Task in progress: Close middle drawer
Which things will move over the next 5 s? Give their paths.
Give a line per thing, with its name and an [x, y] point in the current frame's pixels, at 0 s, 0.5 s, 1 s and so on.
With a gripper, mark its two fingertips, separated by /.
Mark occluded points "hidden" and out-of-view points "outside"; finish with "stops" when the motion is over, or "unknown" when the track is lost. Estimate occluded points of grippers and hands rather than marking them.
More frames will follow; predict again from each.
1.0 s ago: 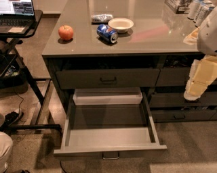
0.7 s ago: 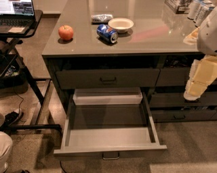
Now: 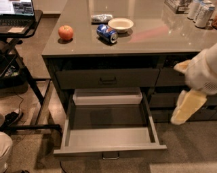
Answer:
gray drawer with metal handle: [110, 123] [110, 123] [110, 123] [110, 123] [110, 123] [110, 123] [110, 123] [110, 123] [110, 121] [109, 117] [109, 111]
translucent white plastic bin: [107, 96] [107, 96] [107, 96] [107, 96] [107, 96] [107, 96] [107, 96] [107, 96] [107, 94] [107, 91] hidden
robot gripper: [175, 68]/[175, 122] [167, 90]/[166, 139] [163, 99]/[162, 146] [159, 110]/[158, 153] [148, 136]/[147, 164] [139, 153]/[138, 171] [135, 155]/[135, 166] [131, 156]/[131, 161] [126, 153]/[126, 156] [123, 145]/[123, 152] [122, 136]/[121, 149]

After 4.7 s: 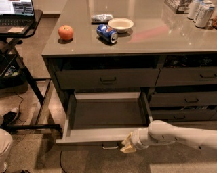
gray drawer with metal handle: [109, 116] [109, 108] [108, 100] [108, 94] [108, 93] [108, 93] [108, 92] [108, 92] stops
robot gripper: [122, 143]/[121, 150] [122, 133]/[120, 149] [122, 123]/[119, 147] [122, 115]/[119, 141] [122, 112]/[119, 126] [123, 108]/[123, 112] [126, 105]/[126, 107] [127, 103]/[126, 108] [127, 102]/[125, 113] [129, 100]/[126, 123] [128, 99]/[125, 126]

